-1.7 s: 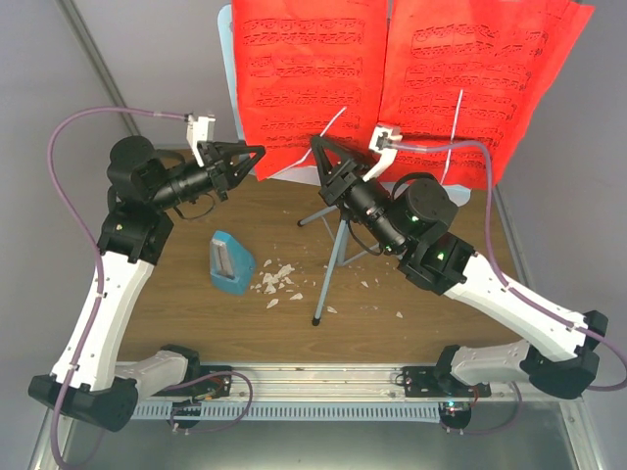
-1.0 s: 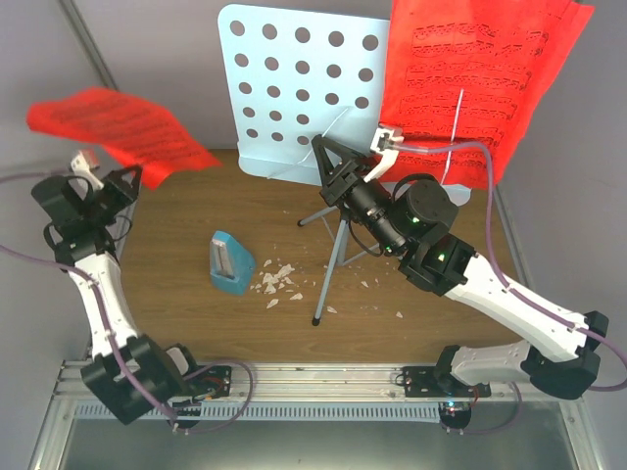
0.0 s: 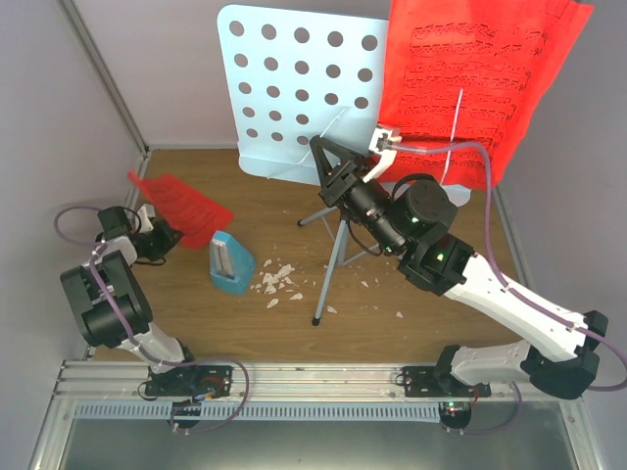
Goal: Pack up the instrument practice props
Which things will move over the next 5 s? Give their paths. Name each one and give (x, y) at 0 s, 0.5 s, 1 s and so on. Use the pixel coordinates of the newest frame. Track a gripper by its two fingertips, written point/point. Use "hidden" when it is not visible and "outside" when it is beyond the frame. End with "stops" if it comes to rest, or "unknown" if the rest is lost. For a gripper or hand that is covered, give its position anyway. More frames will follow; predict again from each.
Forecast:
red sheet of music: (182, 208) (199, 209) (209, 211) stops
robot's left gripper: (181, 234)/(181, 234) (196, 237)/(198, 236) (165, 237)/(191, 223) (128, 216)/(163, 200) (152, 144)/(190, 145) (200, 133)/(225, 152) (316, 154)/(334, 180) (349, 136)/(373, 165) (361, 118)/(384, 140) (381, 115)/(396, 132) (398, 123)/(399, 124)
robot's right gripper: (315, 140)/(315, 140) (313, 141)/(317, 141) (309, 145)/(327, 142) (309, 206)/(331, 187) (376, 219)/(401, 187) (437, 179)/(479, 153) (433, 159)/(474, 154) (434, 165)/(457, 163) (443, 164)/(446, 164) stops

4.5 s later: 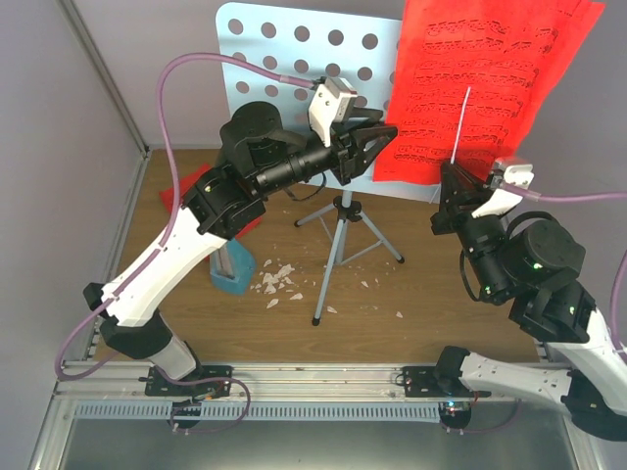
red sheet of music: (475, 81) (475, 81) (472, 83) (456, 88) (395, 99) (312, 120) (259, 146) (206, 173) (206, 186) (204, 206) (207, 208)
robot's left gripper: (382, 116)/(397, 132) (398, 123)/(399, 124) (393, 118)/(393, 118) (387, 114)/(387, 114) (317, 89)/(317, 89) (233, 75)/(234, 75) (178, 139)/(178, 139) (173, 174)/(173, 174) (181, 200)/(182, 200) (186, 219)/(186, 219) (168, 226)/(190, 214)
robot's right gripper: (443, 164)/(445, 164) (442, 164)/(444, 164) (437, 165)/(439, 164) (433, 166)/(435, 165) (433, 165)/(435, 165) (433, 165)/(436, 164) (422, 171)/(468, 166) (412, 176)/(459, 170) (403, 182)/(448, 176) (402, 188)/(443, 184) (415, 193)/(452, 191)

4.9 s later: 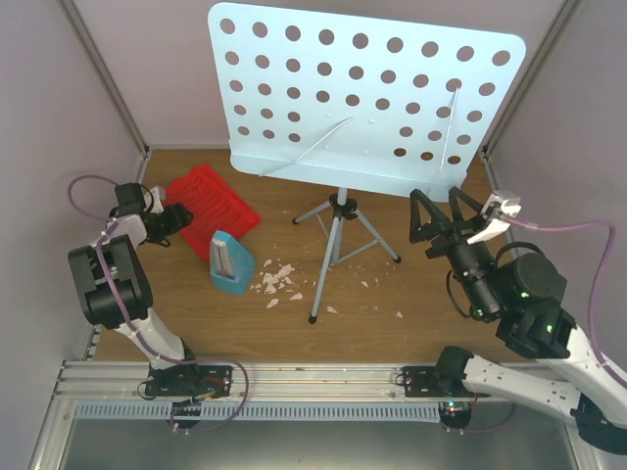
robot's left gripper: (171, 227)/(192, 215) (161, 183)/(194, 177) (235, 192)/(262, 203) (303, 233)/(318, 253) (322, 241)/(333, 260) (321, 238)/(333, 255) stops
robot's right gripper: (413, 192)/(450, 190) (386, 224)/(422, 214) (360, 246)/(391, 241) (363, 226)/(371, 234) (350, 214)/(352, 226) (350, 212)/(352, 220) (349, 214)/(350, 219) (349, 214)/(350, 218) (354, 207)/(358, 212) (350, 212)/(353, 213) (349, 212)/(352, 212)

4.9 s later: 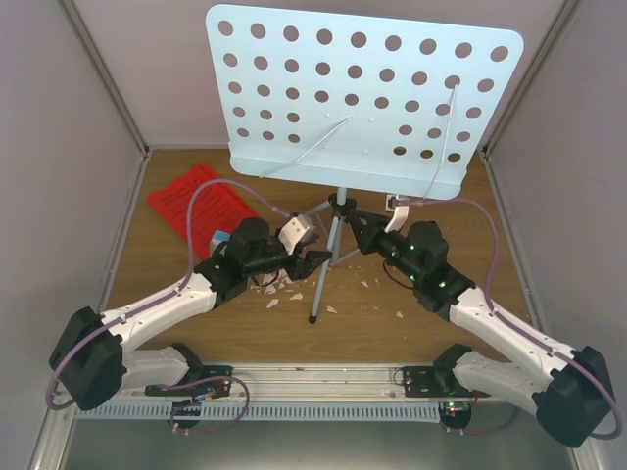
robot's right gripper: (349, 212)/(352, 212) (349, 216)/(364, 209) (356, 240)/(373, 242) (349, 216)/(358, 223) (352, 208)/(357, 208) (350, 211)/(355, 211) (349, 213)/(353, 211) (350, 214)/(354, 212) (354, 234)/(386, 217) (353, 238)/(362, 246) (362, 220)/(360, 235)

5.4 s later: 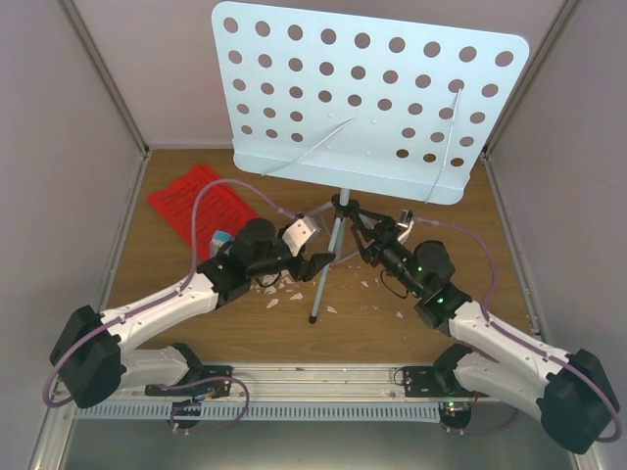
robot's right gripper: (354, 210)/(353, 225) (353, 208)/(352, 219) (352, 210)/(353, 218) (352, 209)/(355, 216) (356, 204)/(364, 208) (367, 214)/(376, 226) (358, 219)/(356, 238) (365, 209)/(359, 229) (359, 206)/(355, 224) (356, 208)/(353, 219) (353, 210)/(352, 214)

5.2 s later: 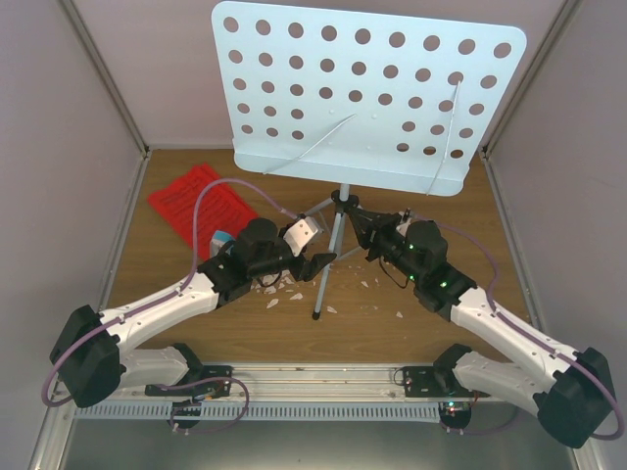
light blue music stand: (360, 110) (362, 110) (369, 109) (374, 106) (374, 106) (374, 106) (374, 106) (371, 105) (372, 106) (372, 107) (373, 116)
robot's left gripper: (320, 235)/(335, 256) (321, 235)/(336, 257) (321, 236)/(336, 257) (321, 236)/(336, 258) (320, 235)/(336, 258) (318, 234)/(338, 259) (312, 242)/(331, 258) (330, 242)/(343, 255) (335, 233)/(346, 244) (343, 232)/(346, 235) (345, 234)/(347, 237)
robot's right gripper: (353, 210)/(352, 214) (354, 210)/(353, 214) (361, 208)/(362, 210) (362, 207)/(365, 208) (357, 216)/(380, 215) (385, 224)/(412, 224) (403, 192)/(417, 189) (360, 180)/(363, 167) (352, 175)/(352, 167) (352, 176)/(352, 169) (353, 183)/(354, 176)

